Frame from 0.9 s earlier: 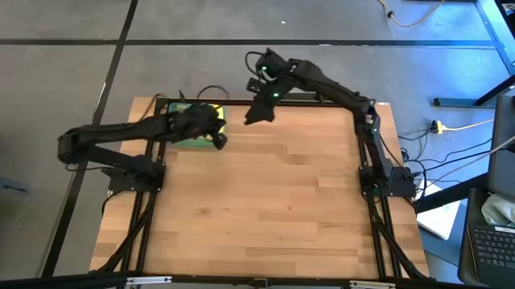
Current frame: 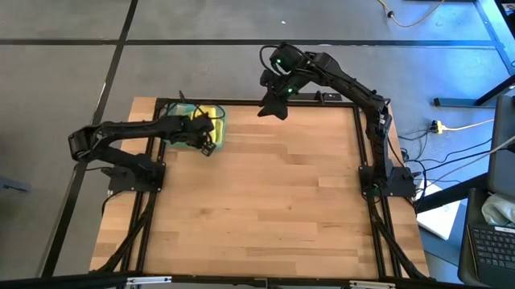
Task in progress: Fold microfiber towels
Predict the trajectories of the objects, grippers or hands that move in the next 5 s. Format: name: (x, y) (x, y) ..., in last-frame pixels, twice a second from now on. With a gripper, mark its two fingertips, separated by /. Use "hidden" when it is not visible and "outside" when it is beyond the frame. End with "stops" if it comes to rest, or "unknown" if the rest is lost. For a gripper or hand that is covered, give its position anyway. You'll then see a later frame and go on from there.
robot's left gripper: (201, 140)/(202, 141) (200, 112)/(201, 113) (206, 125)/(207, 126) (214, 111)/(215, 112) (209, 127)/(209, 127) (196, 142)/(196, 142) (192, 149)/(192, 149) (201, 152)/(201, 152) stops
robot's right gripper: (258, 116)/(259, 107) (258, 116)/(259, 107) (269, 118)/(272, 110) (279, 111)/(282, 101) (288, 117)/(290, 113) (307, 130)/(307, 130) (320, 147)/(320, 146) (326, 156)/(326, 156) (327, 156)/(327, 155) (320, 157)/(320, 157) (317, 170)/(317, 169)

